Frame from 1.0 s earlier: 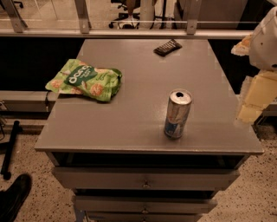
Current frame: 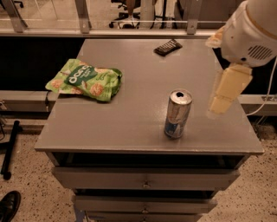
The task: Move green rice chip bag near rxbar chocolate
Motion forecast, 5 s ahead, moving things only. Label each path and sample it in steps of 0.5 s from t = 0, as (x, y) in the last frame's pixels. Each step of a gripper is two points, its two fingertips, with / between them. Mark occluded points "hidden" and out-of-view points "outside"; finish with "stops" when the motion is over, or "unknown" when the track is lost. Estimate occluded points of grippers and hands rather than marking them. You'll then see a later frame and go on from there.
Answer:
green rice chip bag: (85, 81) (85, 81) (85, 81) (85, 81) (85, 81) (85, 81) (85, 81) (86, 78) (93, 75) (107, 62) (122, 49)
robot gripper with yellow fingers: (213, 116)/(207, 43) (163, 104)/(163, 36) (138, 99)/(142, 35) (118, 97)/(127, 41) (103, 96)/(115, 49) (97, 100)/(108, 58) (92, 100)/(101, 68) (95, 90)/(100, 71) (103, 76)/(105, 67) (117, 63)/(119, 55) (130, 50)/(132, 42)

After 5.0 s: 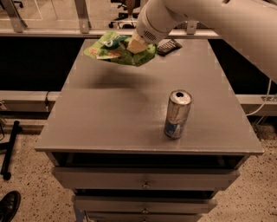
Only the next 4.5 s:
green rice chip bag: (122, 49) (148, 49) (174, 48) (192, 40) (197, 38) (197, 38) (193, 42) (191, 44) stops
robot gripper with yellow fingers: (130, 50)/(132, 42) (154, 49)/(155, 41) (178, 48)/(179, 40) (194, 42)/(195, 35) (199, 40)/(200, 33) (197, 41)/(198, 33) (188, 44)/(193, 33) (182, 47)/(191, 32) (183, 49)/(196, 30) (192, 46)/(206, 29)

